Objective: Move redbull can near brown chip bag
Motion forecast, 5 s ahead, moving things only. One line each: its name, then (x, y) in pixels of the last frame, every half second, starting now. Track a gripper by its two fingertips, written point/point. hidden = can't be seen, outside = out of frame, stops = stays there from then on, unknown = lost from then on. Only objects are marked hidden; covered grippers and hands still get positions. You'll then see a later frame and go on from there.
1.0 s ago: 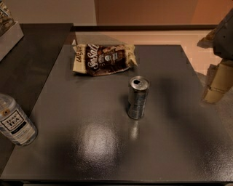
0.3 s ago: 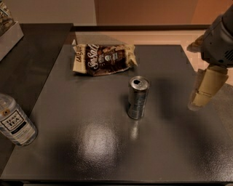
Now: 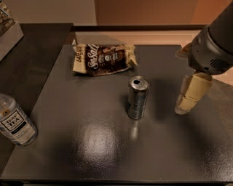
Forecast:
silver and blue Red Bull can: (138, 98) (138, 98) (138, 98) (138, 98) (137, 97) (137, 95) (136, 86) (135, 75) (131, 62) (129, 63) (129, 64)
robot gripper with tan fingers: (179, 112)/(176, 54) (162, 112)/(160, 59) (148, 112)/(147, 61) (141, 114)/(138, 68) (135, 107)/(134, 76) (131, 98)/(132, 80) (131, 88)/(132, 72) (129, 74)/(130, 61) (125, 61)/(126, 50) (124, 60)/(125, 50) (123, 63)/(124, 49)

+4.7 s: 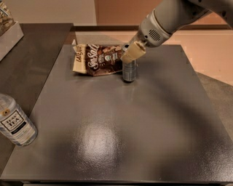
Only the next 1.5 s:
robot gripper with tan fingers: (123, 60)/(125, 50) (122, 65)/(124, 49) (122, 69)/(123, 48) (121, 72)/(123, 47)

